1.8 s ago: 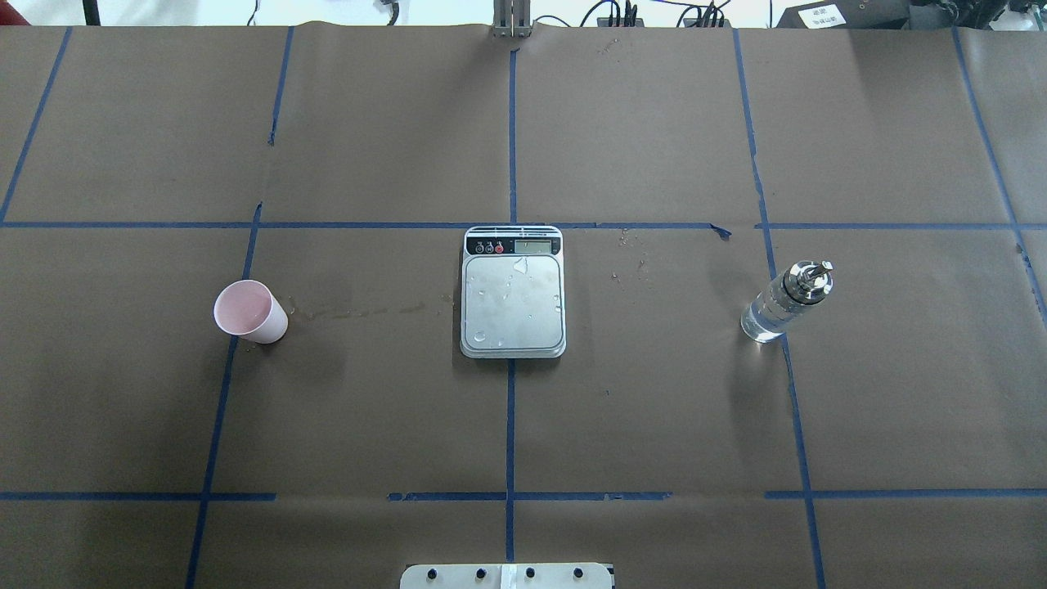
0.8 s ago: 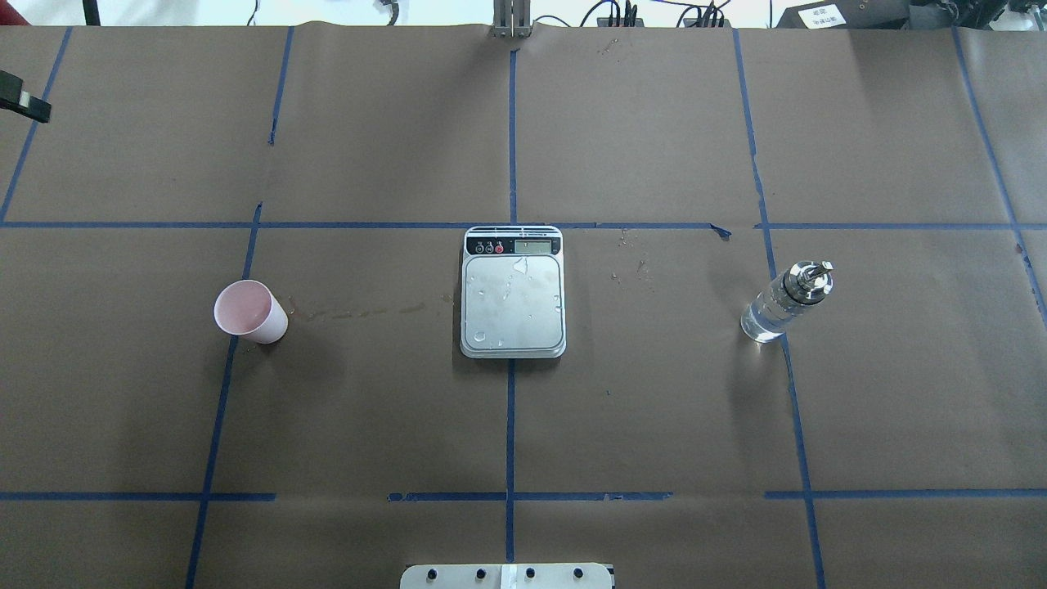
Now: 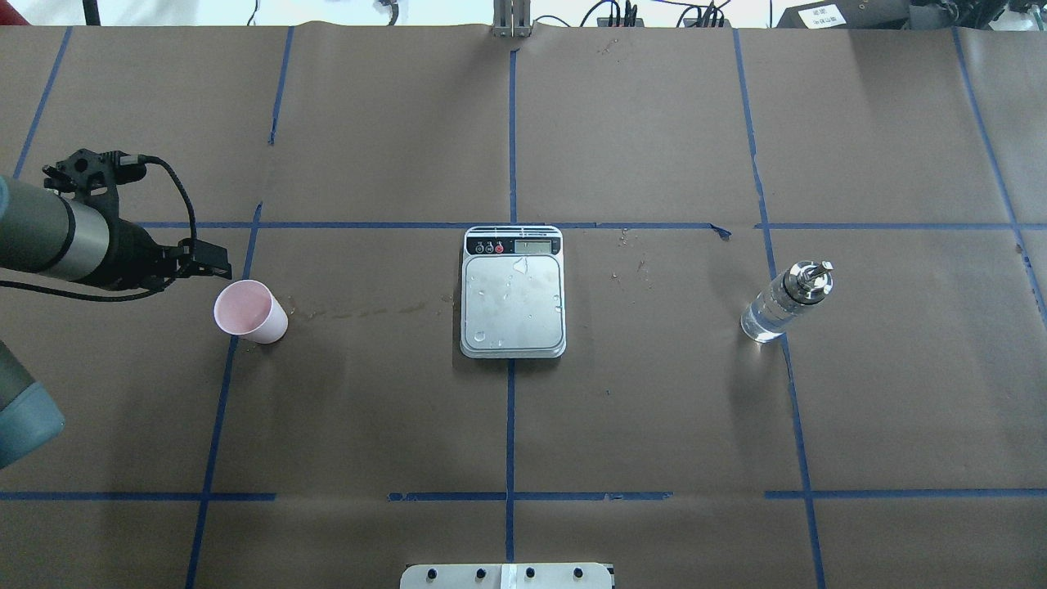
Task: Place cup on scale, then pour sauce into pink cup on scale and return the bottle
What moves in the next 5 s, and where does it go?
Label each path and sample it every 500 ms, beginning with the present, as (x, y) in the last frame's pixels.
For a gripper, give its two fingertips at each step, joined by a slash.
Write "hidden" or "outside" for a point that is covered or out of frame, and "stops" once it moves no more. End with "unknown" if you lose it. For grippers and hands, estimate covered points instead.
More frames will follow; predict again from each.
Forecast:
pink cup: (250, 311) (250, 311) (254, 309) (274, 306) (365, 295) (456, 285) (513, 278) stops
robot's left gripper: (165, 280)/(226, 271) (182, 310)/(243, 301) (195, 320)/(243, 313) (239, 305)/(241, 305) (308, 245)/(310, 244) (438, 256)/(440, 255) (489, 289)/(490, 289) (476, 287)/(502, 276) (392, 214)/(460, 187) (289, 143)/(362, 123) (222, 133)/(296, 124)
robot's right gripper: outside outside outside outside outside outside outside outside outside (966, 260)/outside (921, 309)/(1001, 326)

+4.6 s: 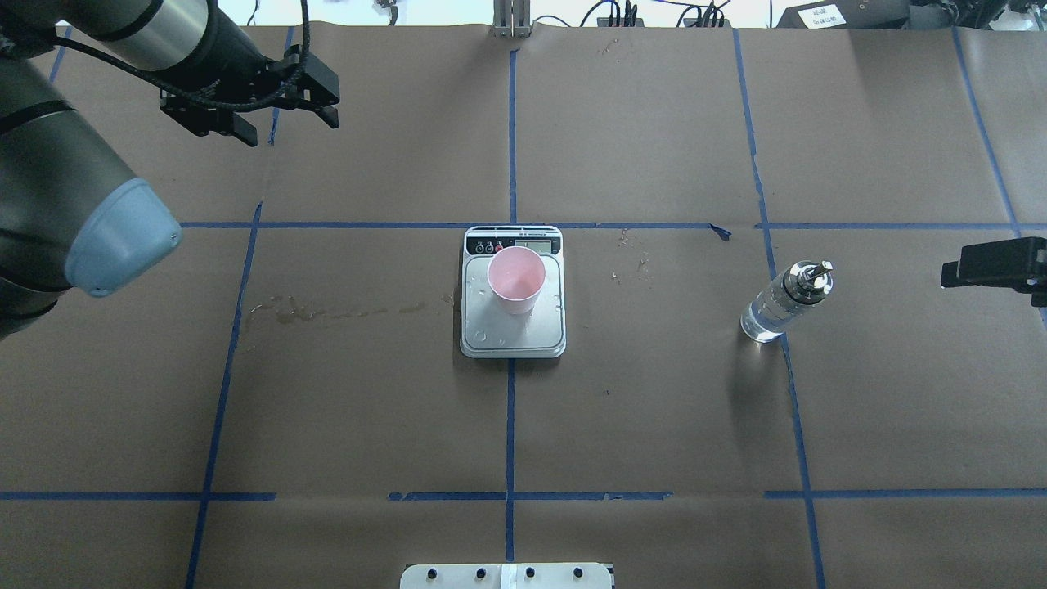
clear glass bottle with metal spout: (785, 301) (785, 301) (785, 301) (785, 301) (785, 301) (785, 301) (787, 300) (783, 296) (773, 289) (762, 283) (716, 249)
robot's left gripper: (262, 139)/(336, 122) (209, 135)/(283, 127) (121, 151)/(192, 162) (8, 155)/(76, 181) outside/(52, 167) outside/(31, 164) outside/(25, 163) stops
robot's right gripper: (950, 276)/(1033, 293) (897, 320)/(977, 335) (825, 344)/(892, 354) (801, 340)/(864, 346) (773, 337)/(835, 340) (765, 334)/(828, 333) (756, 314)/(819, 313) (760, 299)/(822, 299) (750, 285)/(812, 286) (732, 274)/(775, 272) (693, 245)/(738, 232)

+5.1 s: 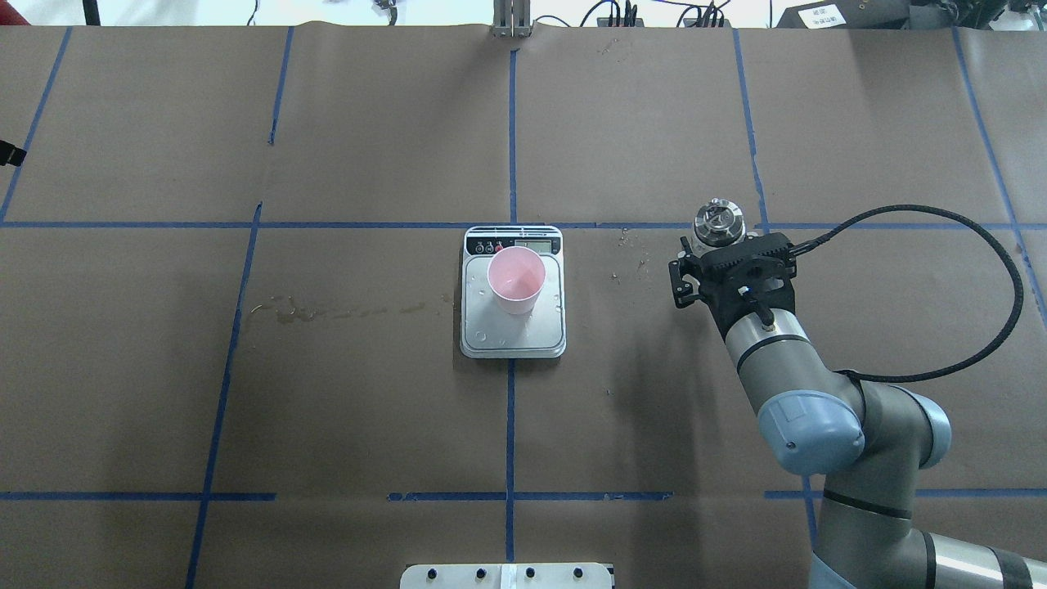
clear glass bottle with metal spout: (710, 245) (684, 218) (658, 233) (645, 238) (645, 225) (646, 212) (644, 208) (640, 211) (642, 224) (688, 219) (733, 214)
robot's left gripper: outside/(19, 158) outside/(12, 161) outside outside outside outside outside outside outside stops
robot's right gripper: (688, 242)/(734, 229) (666, 216)/(707, 191) (644, 237)/(671, 208) (640, 236)/(655, 206) (651, 226)/(656, 194) (649, 210)/(646, 177) (651, 204)/(642, 172) (640, 211)/(642, 178) (628, 226)/(642, 193) (606, 235)/(639, 207) (667, 210)/(712, 194)

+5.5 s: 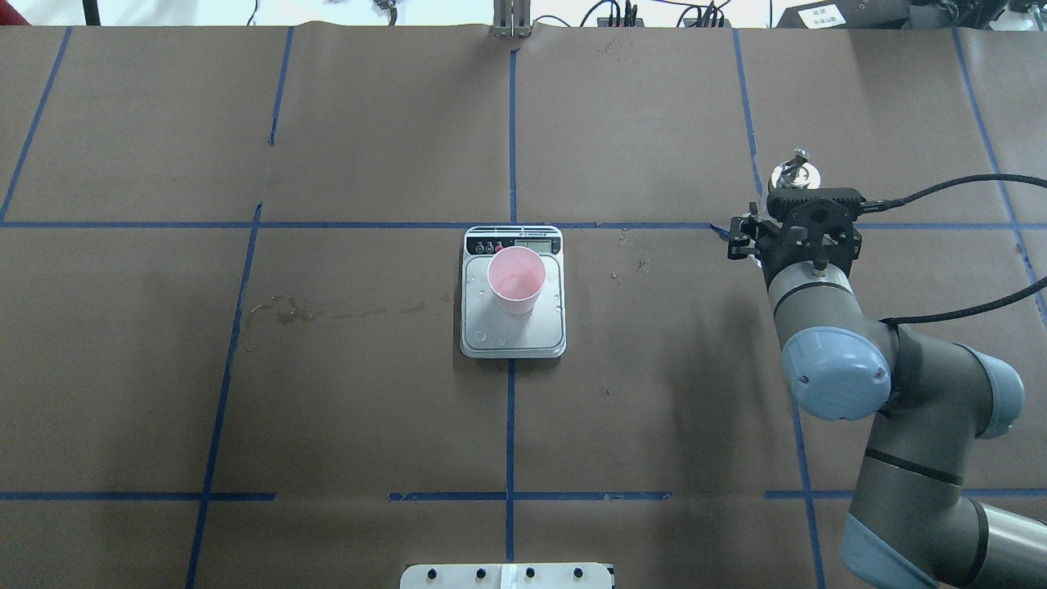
clear glass bottle with metal spout: (777, 209) (785, 230) (793, 250) (800, 268) (798, 272) (793, 279) stops
robot's right gripper: (752, 209)/(801, 207) (775, 225)/(821, 234) (777, 245)/(821, 255) (776, 255)/(820, 266) (777, 259)/(821, 269) (763, 262)/(826, 276) (775, 289)/(842, 300) (763, 326)/(831, 335) (791, 347)/(866, 350) (905, 313)/(986, 304) outside

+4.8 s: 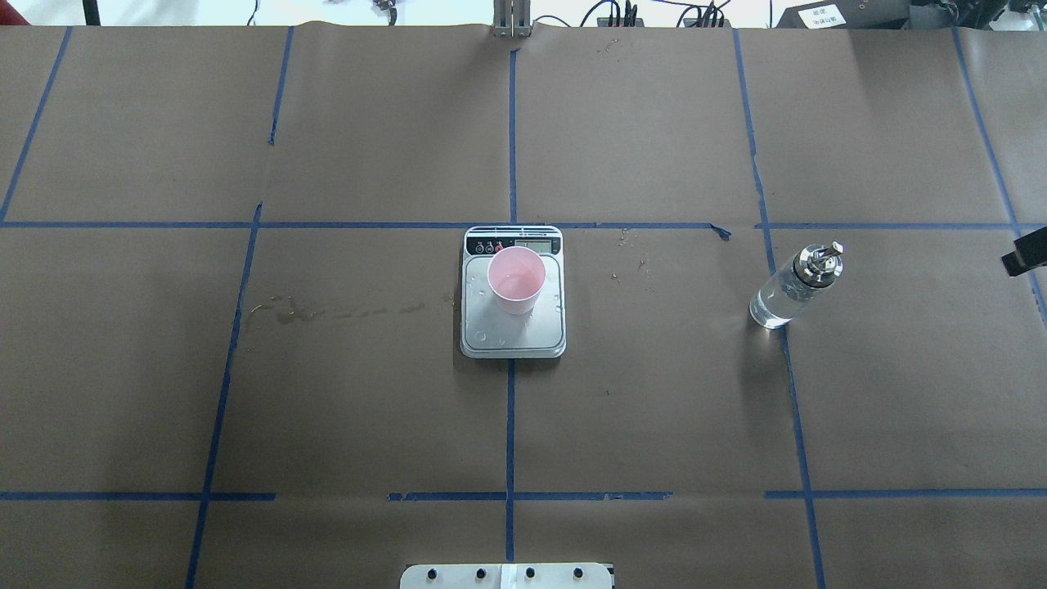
robot's right gripper: (1011, 268)/outside outside stops

